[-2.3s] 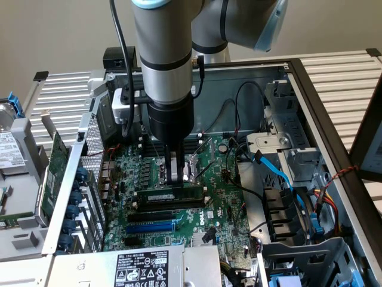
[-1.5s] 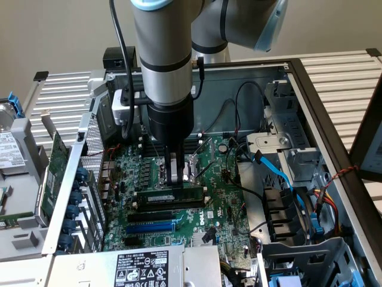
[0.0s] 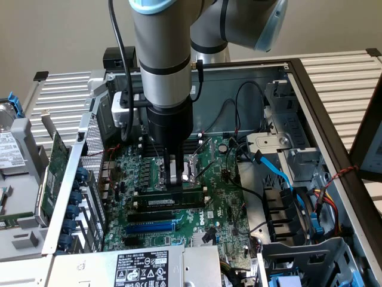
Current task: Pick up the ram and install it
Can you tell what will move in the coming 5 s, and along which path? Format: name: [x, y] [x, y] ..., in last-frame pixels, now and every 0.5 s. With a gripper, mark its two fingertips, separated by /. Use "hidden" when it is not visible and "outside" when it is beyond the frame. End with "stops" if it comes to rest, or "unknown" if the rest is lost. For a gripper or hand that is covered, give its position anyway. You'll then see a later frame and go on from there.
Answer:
black robot gripper: [177, 199]/[177, 196] [177, 199]/[176, 194] [176, 199]/[176, 193] [176, 199]/[175, 192] [175, 199]/[174, 191] [174, 198]/[174, 190] [174, 196]/[173, 189] [173, 194]/[173, 189] stops

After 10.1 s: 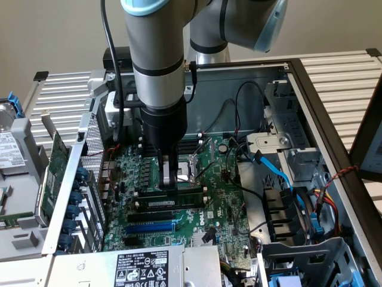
black robot gripper: [172, 196]/[172, 193] [172, 194]/[172, 192] [171, 191]/[171, 188] [171, 187]/[171, 184] stops

